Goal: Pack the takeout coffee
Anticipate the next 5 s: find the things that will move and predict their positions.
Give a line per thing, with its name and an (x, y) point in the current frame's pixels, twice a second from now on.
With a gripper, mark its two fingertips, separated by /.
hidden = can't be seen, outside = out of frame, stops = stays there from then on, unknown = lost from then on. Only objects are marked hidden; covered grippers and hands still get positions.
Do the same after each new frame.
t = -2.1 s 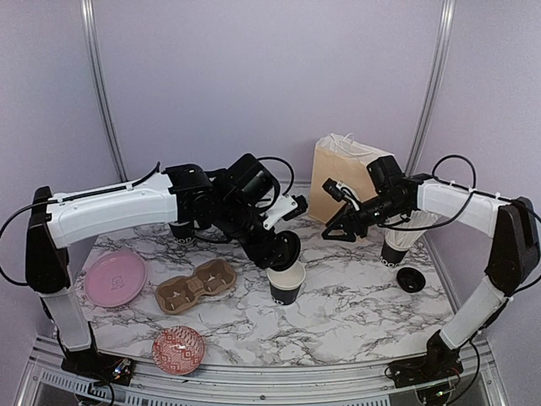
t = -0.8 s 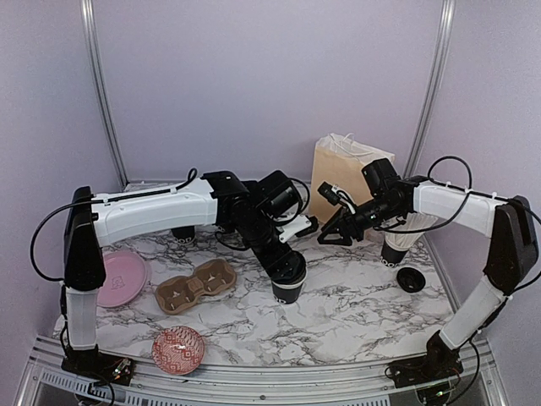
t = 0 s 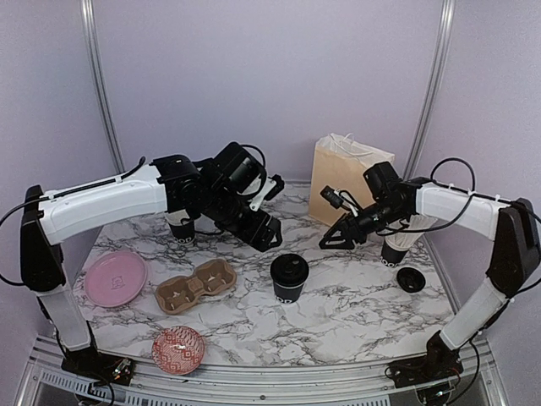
robot's left gripper: (255, 230)/(280, 244) (264, 263)/(288, 265) (273, 269)/(293, 269) (274, 270)/(293, 270) (270, 267)/(292, 268) (250, 255)/(265, 253) (256, 266)/(269, 263) (259, 272)/(271, 269) (262, 275)/(271, 272) (256, 272)/(273, 269) (256, 273)/(273, 269)
robot's right gripper: (321, 246)/(325, 239) (314, 264)/(317, 263) (310, 269)/(311, 270) (306, 272)/(307, 273) (304, 266)/(305, 267) (306, 264)/(307, 264) (306, 266)/(307, 266) (305, 268)/(306, 268) (304, 270)/(305, 271) (305, 267)/(306, 267) (308, 267)/(309, 266)

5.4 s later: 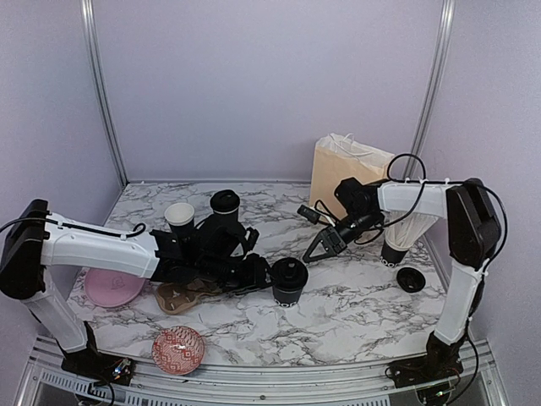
black cup lid: (289, 272) (291, 271) (292, 271) (292, 271) (292, 271) (291, 271) (291, 271) (290, 269) (280, 246) (268, 218) (261, 200)
black paper coffee cup: (288, 285) (290, 284) (291, 284) (291, 283) (290, 283) (290, 283) (290, 283) (289, 282) (279, 259) (268, 230) (262, 212)
robot's left gripper: (266, 285)/(278, 281) (269, 289)/(280, 285) (276, 290)/(285, 287) (278, 292)/(285, 289) (264, 285)/(281, 284) (262, 250)/(289, 268) (281, 253)/(302, 280) (280, 258)/(298, 277) (272, 240)/(291, 256) (255, 192)/(275, 200) (248, 190)/(274, 200)
robot's right gripper: (305, 261)/(306, 260) (300, 259)/(301, 259) (299, 260)/(301, 260) (298, 260)/(300, 261) (301, 255)/(304, 255) (310, 237)/(313, 232) (335, 200)/(337, 190) (335, 202)/(336, 193) (338, 199)/(340, 190) (348, 168)/(353, 159) (352, 164)/(361, 156)

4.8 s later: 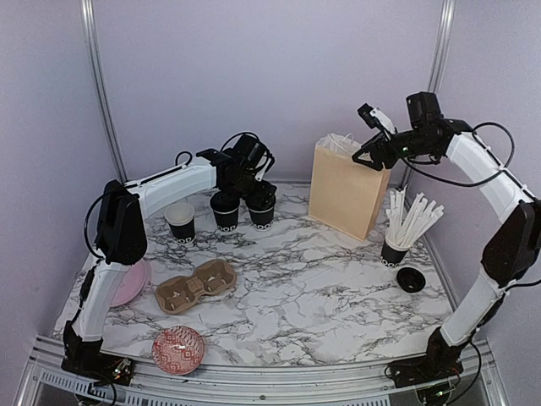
brown paper bag: (349, 188) (349, 188) (346, 191) (330, 224) (319, 252) (322, 259) (322, 259) (322, 259) (323, 258) (315, 253) (316, 245)
robot's left gripper: (249, 193)/(271, 202) (249, 187)/(275, 198) (237, 159)/(267, 170) (216, 150)/(247, 161) (190, 173)/(221, 185) (182, 186)/(212, 198) (185, 203)/(213, 216) (186, 211)/(213, 225) (189, 221)/(214, 235) (194, 227)/(217, 240) (201, 247)/(220, 262)
robot's right gripper: (354, 159)/(363, 150) (351, 162)/(356, 158) (348, 166)/(348, 166) (335, 171)/(335, 171) (329, 225)/(327, 219) (353, 179)/(347, 157) (333, 218)/(329, 195) (336, 217)/(333, 194) (332, 226)/(328, 211) (325, 218)/(324, 215) (331, 203)/(331, 201)

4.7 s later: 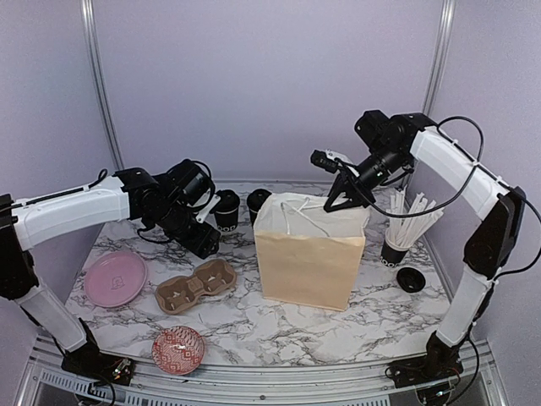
brown paper bag: (310, 250) (321, 241) (326, 246) (325, 246) (325, 246) (324, 246) (321, 251) (310, 269) (303, 277) (299, 281) (296, 282)
cardboard cup carrier: (196, 286) (196, 286) (196, 286) (196, 286) (196, 286) (197, 279) (207, 248) (235, 180) (280, 159) (323, 185) (318, 210)
robot's left gripper: (196, 238)/(216, 251) (201, 254)/(218, 268) (186, 261)/(200, 270) (186, 269)/(198, 283) (189, 278)/(199, 291) (192, 282)/(198, 291) (195, 236)/(203, 243) (201, 154)/(207, 162) (276, 153)/(277, 163) (316, 183)/(315, 193) (310, 207)/(310, 218)
robot's right gripper: (326, 210)/(325, 208) (336, 199)/(336, 197) (337, 206)/(337, 205) (336, 205)/(336, 204) (336, 205)/(336, 204) (336, 207)/(336, 206) (336, 208)/(336, 207) (321, 223)/(321, 221) (309, 233)/(309, 232) (306, 236)/(306, 235) (306, 237)/(306, 236)

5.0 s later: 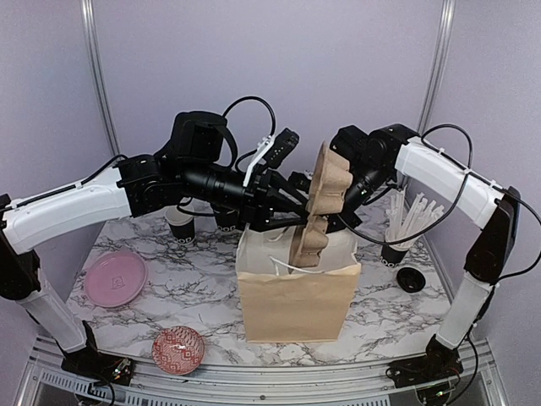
brown paper bag: (296, 282) (298, 280) (293, 277) (292, 276) (292, 276) (291, 275) (290, 274) (288, 272) (286, 272) (275, 280) (269, 280)
cardboard cup carrier: (318, 211) (305, 223) (298, 234) (295, 243) (293, 242) (290, 241) (289, 243) (289, 247) (287, 251) (277, 264) hidden
robot's left gripper: (309, 207)/(310, 218) (298, 220)/(300, 231) (288, 234)/(292, 244) (287, 253)/(293, 262) (286, 247)/(292, 259) (282, 241)/(287, 254) (280, 242)/(285, 255) (281, 250)/(286, 263) (277, 255)/(283, 268) (267, 269)/(273, 281) (263, 286)/(269, 298)
robot's right gripper: (306, 237)/(306, 236) (322, 226)/(316, 213) (351, 194)/(346, 182) (357, 197)/(353, 186) (355, 203)/(350, 191) (334, 217)/(327, 203) (312, 212)/(311, 211) (308, 207)/(308, 207) (308, 207)/(308, 207) (331, 187)/(330, 181) (332, 193)/(331, 186)

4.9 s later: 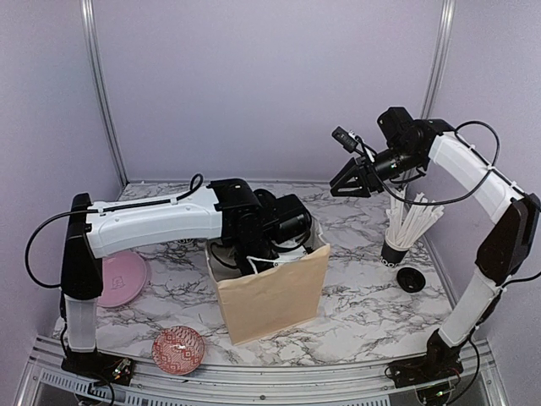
brown paper bag: (268, 280) (273, 278) (275, 279) (275, 278) (275, 279) (276, 279) (287, 271) (295, 267) (297, 284) (300, 306) (304, 316)
cardboard cup carrier: hidden hidden hidden hidden hidden hidden hidden (290, 283) (290, 289) (289, 297) (289, 299)
robot's left gripper: (263, 284)/(269, 296) (263, 293)/(270, 307) (266, 271)/(280, 296) (283, 218)/(301, 246) (227, 186)/(250, 215) (212, 215)/(234, 237) (194, 182)/(220, 199) (201, 181)/(226, 199) (203, 181)/(228, 199) (212, 186)/(236, 206) (217, 189)/(240, 210)
robot's right gripper: (332, 194)/(332, 187) (332, 194)/(332, 187) (332, 195)/(332, 187) (334, 196)/(332, 187) (319, 213)/(314, 198) (281, 229)/(278, 220) (293, 221)/(293, 221) (309, 244)/(303, 228) (316, 274)/(305, 253) (315, 295)/(301, 270) (320, 311)/(305, 287)

